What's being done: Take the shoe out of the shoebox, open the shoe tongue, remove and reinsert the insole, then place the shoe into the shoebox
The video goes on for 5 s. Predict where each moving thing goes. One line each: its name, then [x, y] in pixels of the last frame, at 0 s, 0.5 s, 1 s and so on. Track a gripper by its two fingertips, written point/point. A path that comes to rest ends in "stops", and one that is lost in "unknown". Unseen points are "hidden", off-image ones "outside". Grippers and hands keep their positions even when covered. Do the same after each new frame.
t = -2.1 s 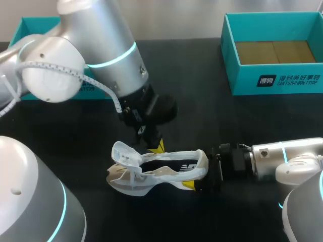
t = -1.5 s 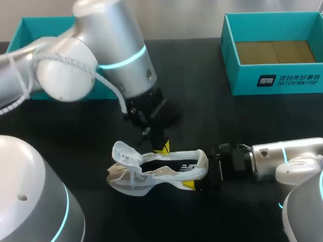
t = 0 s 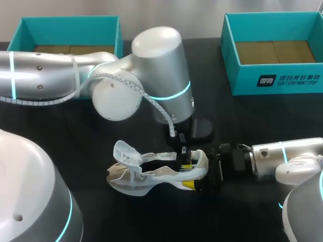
blue and black insole: [159, 170] [159, 170] [159, 170] [159, 170] [159, 172] [159, 171] [159, 169] [159, 167] [159, 165] [160, 163] [162, 163]
robot's left gripper: [188, 169]/[188, 170] [175, 173]/[175, 174] [167, 181]/[167, 181] [162, 181]/[162, 182] [167, 176]/[166, 188] [166, 169]/[166, 181] [166, 168]/[166, 170] [162, 169]/[162, 170] [159, 165]/[159, 166] [154, 163]/[154, 164] [164, 159]/[164, 160]

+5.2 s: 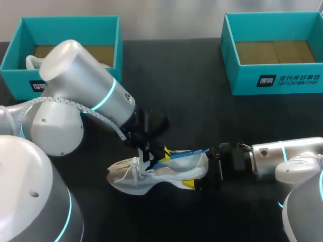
blue and black insole: [163, 162] [164, 164] [164, 164] [164, 165] [165, 164] [166, 163] [167, 162] [168, 162] [168, 162] [168, 162] [172, 159]
robot's left gripper: [167, 161]/[167, 162] [171, 150]/[172, 170] [175, 151]/[178, 175] [181, 157]/[184, 180] [184, 157]/[187, 174] [183, 157]/[185, 166] [185, 152]/[186, 153] [186, 150]/[191, 166] [183, 150]/[188, 169] [183, 154]/[186, 165] [186, 157]/[187, 158]

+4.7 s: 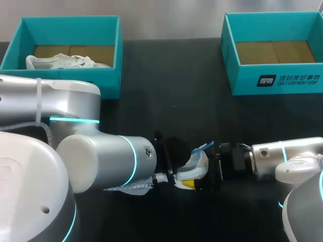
blue and black insole: [168, 161] [175, 157] [188, 146] [202, 134] [216, 123] [209, 107] [201, 92] [184, 82] [169, 77] [161, 87] [158, 94]
robot's left gripper: [183, 156]/[185, 162] [189, 154]/[190, 156] [202, 147]/[202, 149] [215, 142]/[215, 144] [230, 119]/[230, 120] [232, 93]/[232, 95] [209, 89]/[208, 90] [204, 68]/[204, 69] [172, 71]/[172, 73] [166, 80]/[166, 82] [159, 84]/[159, 85]

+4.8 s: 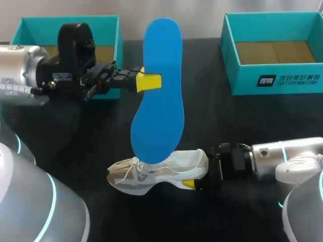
robot's right gripper: [182, 185]/[182, 163] [182, 185]/[182, 163] [183, 184]/[182, 163] [188, 186]/[189, 163] [200, 181]/[201, 158] [199, 173]/[202, 151] [193, 167]/[198, 145] [192, 170]/[196, 146] [187, 168]/[191, 144] [182, 160]/[182, 136] [176, 165]/[177, 143]

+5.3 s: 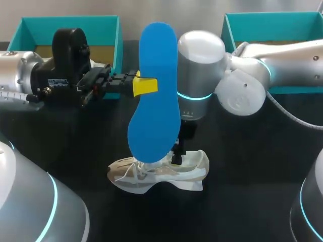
white and beige sneaker: [158, 170] [157, 169] [157, 168] [160, 166] [162, 165] [166, 163] [170, 161] [174, 159] [175, 158] stops
robot's right gripper: [175, 168]/[177, 147] [175, 163]/[175, 158] [175, 163]/[175, 162] [173, 160]/[174, 160] [177, 162]/[178, 161] [182, 171]/[183, 171] [185, 171]/[186, 171] [186, 170]/[187, 171] [189, 172]/[190, 172] [186, 174]/[194, 174] [176, 163]/[203, 168]

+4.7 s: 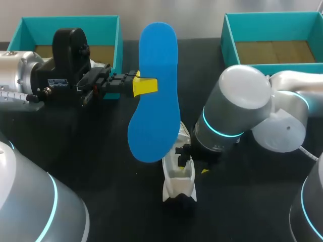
blue and black insole: [155, 95] [155, 95] [155, 95] [155, 95] [155, 95] [155, 95] [155, 89] [151, 85] [147, 81] [149, 83] [151, 91]
robot's left gripper: [156, 87]/[156, 88] [156, 87]/[156, 88] [156, 87]/[156, 88] [156, 87]/[156, 88] [156, 87]/[156, 88] [156, 87]/[156, 88] [153, 88]/[152, 89] [153, 89]/[153, 91] [145, 83]/[145, 85] [148, 84]/[148, 86] [150, 95]/[150, 97]
robot's right gripper: [183, 171]/[199, 173] [179, 155]/[207, 162] [192, 145]/[218, 154] [198, 108]/[219, 122] [210, 103]/[220, 119] [209, 89]/[210, 106] [203, 78]/[204, 98] stops

